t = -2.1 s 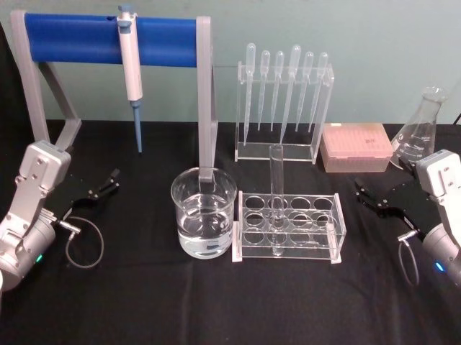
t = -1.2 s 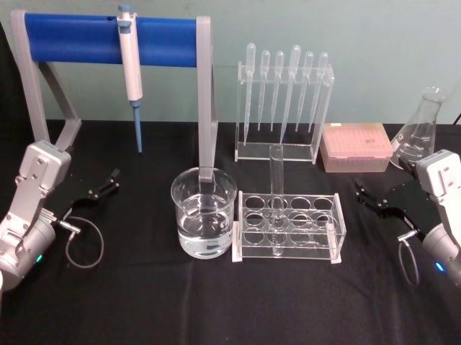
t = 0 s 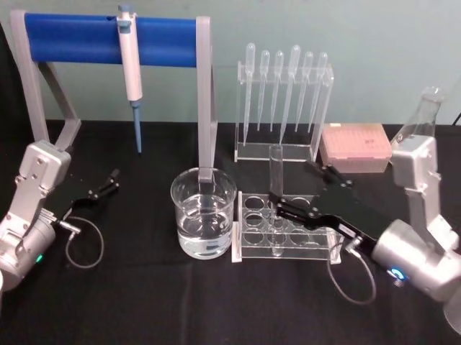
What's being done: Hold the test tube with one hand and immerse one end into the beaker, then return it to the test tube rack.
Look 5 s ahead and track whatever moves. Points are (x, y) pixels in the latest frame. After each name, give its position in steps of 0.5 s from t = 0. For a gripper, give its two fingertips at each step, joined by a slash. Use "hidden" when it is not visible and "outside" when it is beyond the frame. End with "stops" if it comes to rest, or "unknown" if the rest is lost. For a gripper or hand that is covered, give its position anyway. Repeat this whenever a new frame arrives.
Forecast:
glass test tube: (277, 201) (277, 201) (277, 198) (280, 187) (284, 169) (287, 157) stops
robot's right gripper: (268, 195)/(302, 168) (247, 187)/(276, 165) (255, 182)/(269, 172) (265, 170)/(272, 164) (272, 138)/(281, 131) stops

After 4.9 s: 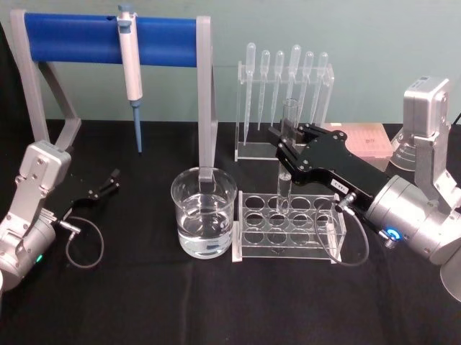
glass test tube: (287, 157) (287, 157) (287, 157) (260, 156) (227, 155) (207, 161) (206, 177) (205, 184) stops
robot's right gripper: (271, 137)/(280, 130) (271, 137)/(280, 130) (271, 137)/(280, 130) (237, 113)/(246, 106) (188, 112)/(196, 105) (195, 150)/(203, 144) (191, 162)/(198, 156) stops

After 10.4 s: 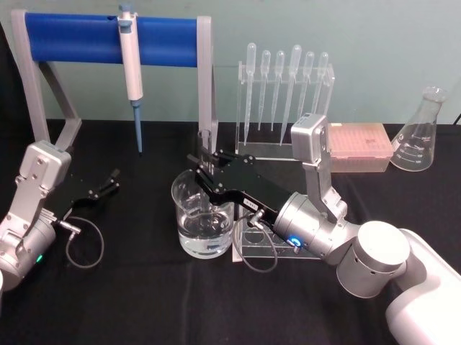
glass test tube: (205, 184) (205, 184) (205, 184) (205, 184) (205, 184) (205, 184) (205, 184) (205, 184) (205, 184) (226, 170) (252, 152)
robot's right gripper: (191, 163)/(198, 156) (191, 163)/(198, 156) (191, 163)/(198, 156) (191, 163)/(198, 156) (191, 163)/(198, 156) (191, 163)/(198, 156) (191, 163)/(198, 156) (191, 163)/(198, 156) (191, 163)/(198, 156) (190, 159)/(198, 152) (199, 120)/(208, 111)

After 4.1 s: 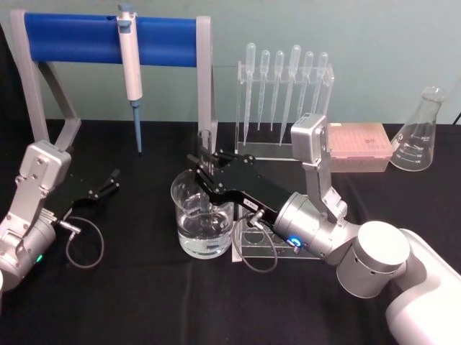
glass test tube: (205, 184) (231, 166) (257, 148) (285, 144) (290, 166) (283, 176) (281, 187) (280, 198) (277, 205) (271, 207) (269, 207)
robot's right gripper: (191, 163)/(198, 156) (190, 155)/(198, 148) (212, 108)/(221, 99) (272, 125)/(281, 118) (276, 146)/(286, 139) (270, 156)/(279, 150) (269, 169)/(278, 162) (268, 180)/(276, 173) (270, 204)/(290, 190) (328, 218)/(369, 198) (362, 188)/(406, 178)

